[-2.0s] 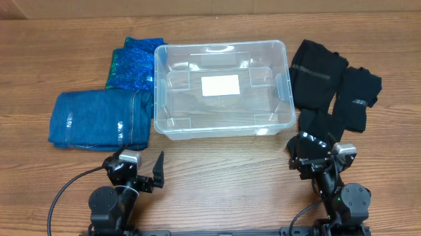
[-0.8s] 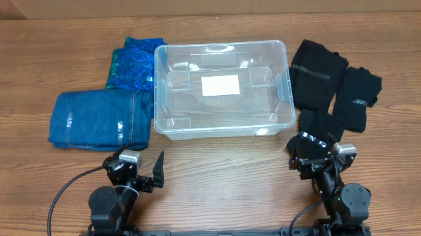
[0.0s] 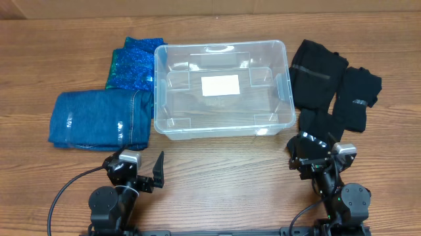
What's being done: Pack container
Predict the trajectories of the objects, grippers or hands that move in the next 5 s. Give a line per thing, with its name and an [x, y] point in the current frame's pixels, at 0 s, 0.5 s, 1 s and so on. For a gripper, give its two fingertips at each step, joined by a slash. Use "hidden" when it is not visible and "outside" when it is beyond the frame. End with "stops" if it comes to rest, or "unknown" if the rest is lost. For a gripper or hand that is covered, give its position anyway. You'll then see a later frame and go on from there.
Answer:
folded blue jeans: [101, 119] [101, 119] [101, 119] [101, 119] [101, 119] [101, 119] [101, 119] [106, 116] [102, 102] [118, 81] [193, 56]
blue sequined garment: [134, 72] [134, 72] [134, 72] [134, 72] [134, 72] [134, 72] [135, 72] [138, 70] [143, 68] stops
left gripper: [124, 148]/[162, 151] [124, 148]/[162, 151] [124, 145]/[164, 149] [121, 134]/[160, 138] [111, 92]/[143, 94] [51, 85]/[70, 101] [56, 120]/[42, 146] [72, 115]/[61, 130] [68, 100]/[60, 110] [87, 69]/[80, 80] [169, 40]/[163, 55]

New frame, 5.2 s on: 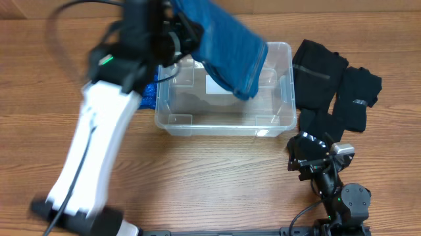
folded blue jeans: [224, 46] [249, 75] [243, 83] [237, 91] [232, 99] stops
blue sequined garment: [143, 69] [143, 69] [143, 69] [143, 69] [143, 69] [145, 69] [135, 72] [158, 56] [200, 70] [218, 93] [203, 91]
left gripper: [201, 29]/[196, 45] [236, 52]/[227, 67] [198, 58]/[186, 74] [161, 64]/[145, 81] [124, 69]/[104, 88] [132, 71]/[122, 83] [127, 67]/[122, 74] [146, 45]/[140, 55] [195, 55]/[186, 62] [222, 73]/[208, 77] [200, 78]/[176, 84]

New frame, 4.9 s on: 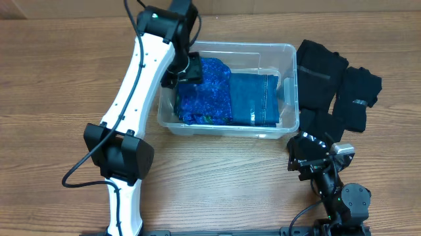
clear plastic container: [228, 88] [228, 88] [228, 88] [228, 88] [228, 88] [228, 88] [207, 86] [203, 85] stops
folded blue jeans: [232, 99] [232, 99] [232, 99] [232, 99] [232, 99] [232, 99] [212, 96] [208, 95] stops
blue sequined garment: [204, 91] [201, 91] [201, 91] [200, 90] [200, 90] [200, 90] [178, 89] [174, 89] stops
left gripper: [200, 80]/[176, 85] [199, 71]/[175, 79] [184, 54]/[172, 69] [170, 38]/[170, 59] [170, 49]/[168, 70] [174, 68]/[166, 84] [151, 68]/[145, 85] [136, 42]/[137, 65] [112, 47]/[118, 83] [103, 58]/[110, 98] [103, 59]/[110, 98]
right gripper: [291, 140]/[326, 134] [291, 140]/[326, 134] [290, 140]/[325, 134] [289, 140]/[324, 134] [287, 141]/[321, 134] [287, 141]/[320, 134] [287, 141]/[320, 134] [286, 143]/[315, 134] [302, 135]/[322, 119] [342, 128]/[354, 137] [356, 123]/[366, 148]

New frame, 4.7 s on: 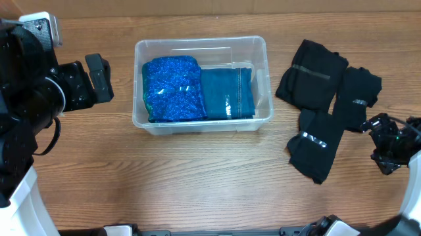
small folded black garment: [316, 145] [318, 134] [319, 123] [301, 105] [226, 77] [224, 94] stops
narrow folded black garment: [356, 98] [356, 98] [356, 98] [356, 98] [356, 98] [356, 98] [356, 98] [356, 98] [358, 89] [361, 81] [292, 61]
right gripper: [364, 127]/[375, 156] [351, 120]/[360, 143] [339, 114]/[345, 131] [311, 101]/[315, 113] [235, 75]/[238, 86] [240, 75]/[241, 87] [296, 62]/[298, 77] [358, 70]/[366, 94] [361, 71]/[367, 90] [364, 73]/[368, 86] [295, 62]/[297, 74]

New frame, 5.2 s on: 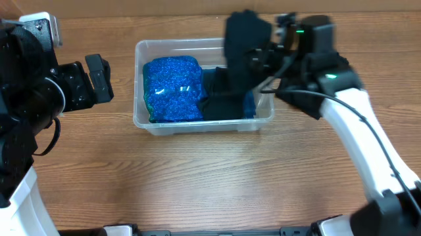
narrow folded black garment: [246, 50] [215, 67] [218, 71] [218, 71] [219, 72] [219, 72] [219, 72] [219, 72] [219, 72] hidden hidden
large folded black garment: [312, 78] [312, 78] [312, 78] [312, 78] [312, 78] [312, 78] [312, 78] [315, 66] [319, 50] [290, 61] [261, 71]
right gripper: [249, 55]/[250, 67] [214, 63]/[218, 74] [224, 62]/[225, 79] [218, 62]/[220, 81] [208, 64]/[210, 84] [327, 57]/[335, 73] [337, 64]/[344, 78] [332, 59]/[338, 73] [332, 50]/[335, 64] [305, 55]/[308, 70] [278, 59]/[281, 76]

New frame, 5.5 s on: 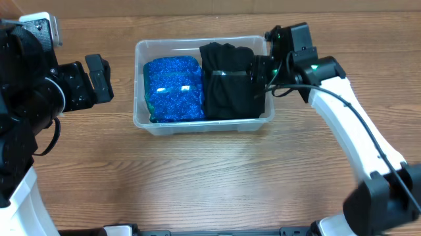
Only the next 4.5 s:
right gripper: [251, 64]/[254, 81] [213, 72]/[218, 94] [209, 77]/[214, 101] [248, 75]/[253, 105] [288, 77]/[296, 123] [323, 111]/[362, 122] [313, 135]/[352, 137] [304, 143]/[340, 144] [303, 141]/[338, 143] [302, 140]/[337, 141]

